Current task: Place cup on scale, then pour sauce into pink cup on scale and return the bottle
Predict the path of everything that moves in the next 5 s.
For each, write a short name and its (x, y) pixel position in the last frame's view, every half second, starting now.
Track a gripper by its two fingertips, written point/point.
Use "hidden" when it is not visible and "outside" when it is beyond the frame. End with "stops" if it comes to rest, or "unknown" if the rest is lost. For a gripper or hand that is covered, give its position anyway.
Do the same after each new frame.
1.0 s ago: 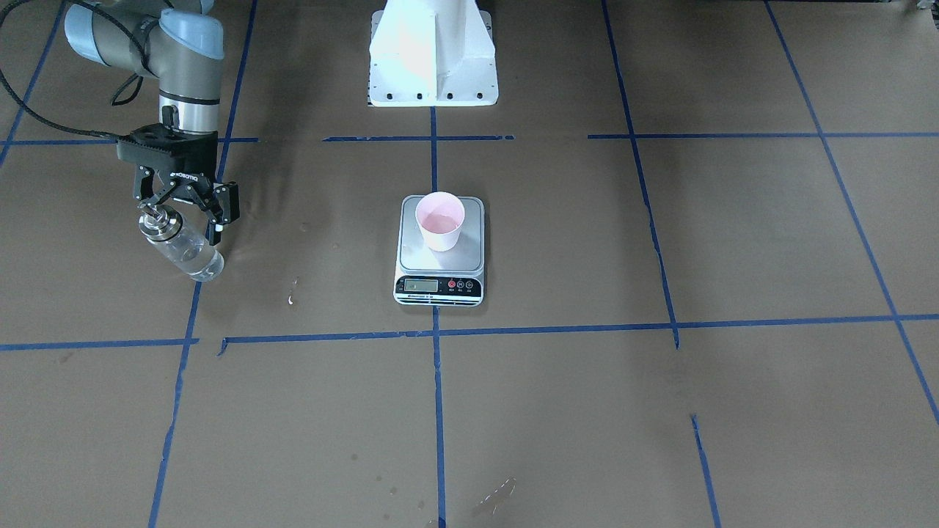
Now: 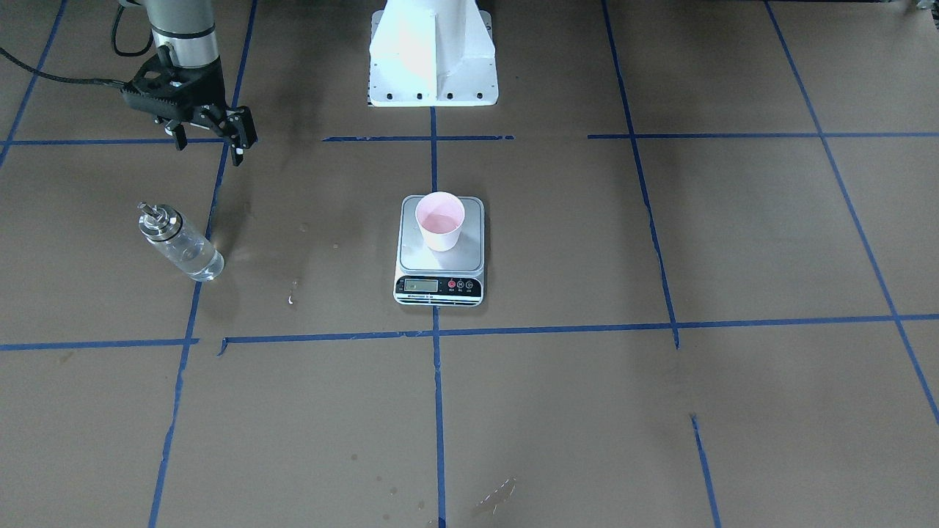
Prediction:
robot's right gripper: (239, 133)/(186, 119) (203, 99)/(142, 84) (85, 117)/(5, 107) outside outside outside outside outside outside stops

